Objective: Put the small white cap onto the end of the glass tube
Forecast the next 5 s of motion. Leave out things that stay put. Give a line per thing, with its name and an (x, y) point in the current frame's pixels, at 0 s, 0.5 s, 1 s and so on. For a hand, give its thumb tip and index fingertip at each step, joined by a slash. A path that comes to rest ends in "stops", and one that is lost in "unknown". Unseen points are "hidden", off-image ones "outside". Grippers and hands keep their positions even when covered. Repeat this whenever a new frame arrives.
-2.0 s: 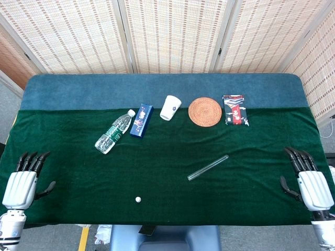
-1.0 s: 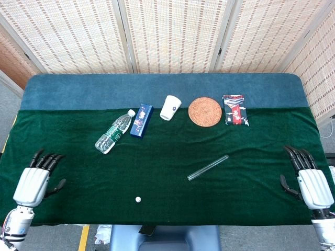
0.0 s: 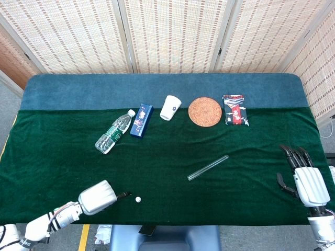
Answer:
small white cap: (138, 199) (138, 199) (138, 199) (133, 196) (133, 196) (132, 196) (129, 194) (126, 193) stops
left hand: (118, 199)/(130, 193) (130, 205)/(142, 201) (136, 203)/(146, 201) (116, 190)/(126, 184) (129, 201)/(139, 198) (130, 201)/(138, 199) (124, 198)/(132, 195) (119, 196)/(128, 191) (120, 196)/(129, 190) (123, 197)/(133, 189) (124, 196)/(134, 186)

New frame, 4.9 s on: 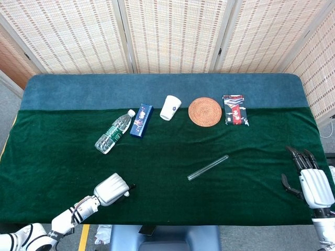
small white cap: (126, 193) (126, 193) (126, 193) (126, 193) (125, 192) (121, 186) (116, 181) (112, 181) stops
left hand: (124, 196)/(135, 186) (125, 196)/(133, 186) (125, 196)/(134, 186) (125, 196)/(134, 187) (124, 194)/(132, 185) (120, 189)/(125, 179) (114, 184)/(118, 175) (110, 184)/(114, 174) (111, 186)/(116, 176) stops
right hand: (283, 175)/(286, 147) (283, 175)/(286, 147) (282, 175)/(286, 147) (282, 175)/(286, 147) (278, 175)/(281, 148) (263, 173)/(260, 148) (240, 171)/(233, 153) (215, 170)/(208, 160) (209, 169)/(202, 160) stops

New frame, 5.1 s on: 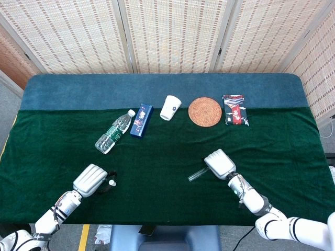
small white cap: (113, 183) (109, 170) (115, 154) (130, 154) (138, 157) (141, 158) (140, 157) (139, 159) (139, 159) (141, 161) (141, 160)
clear glass tube: (208, 168) (204, 166) (188, 160) (176, 161) (169, 162) (166, 162) (166, 161) stops
left hand: (111, 186)/(116, 177) (107, 174)/(111, 165) (113, 157)/(114, 148) (127, 158)/(129, 149) (136, 161)/(138, 152) (138, 161)/(141, 153) (137, 161)/(139, 153) (137, 162)/(139, 154) (137, 163)/(140, 154) (139, 165)/(141, 156) (140, 164)/(141, 155)
right hand: (209, 170)/(203, 161) (206, 168)/(201, 158) (186, 164)/(184, 154) (172, 164)/(171, 156) (164, 165)/(163, 157) (161, 166)/(160, 157) (161, 165)/(159, 156) (160, 165)/(158, 156) (159, 164)/(158, 155) (158, 164)/(156, 156) (156, 164)/(154, 156)

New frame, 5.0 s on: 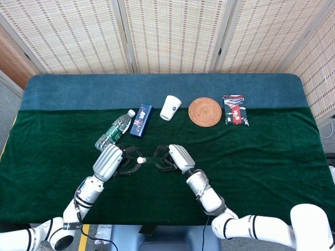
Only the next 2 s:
small white cap: (141, 160) (142, 160) (145, 162) (154, 167) (157, 168)
clear glass tube: (164, 161) (165, 160) (169, 159) (175, 160) (178, 159)
left hand: (140, 164)/(141, 155) (138, 164)/(141, 147) (132, 164)/(137, 135) (124, 165)/(129, 135) (110, 162)/(114, 132)
right hand: (156, 164)/(154, 156) (157, 164)/(156, 155) (165, 163)/(163, 153) (176, 163)/(173, 151) (190, 158)/(185, 142)

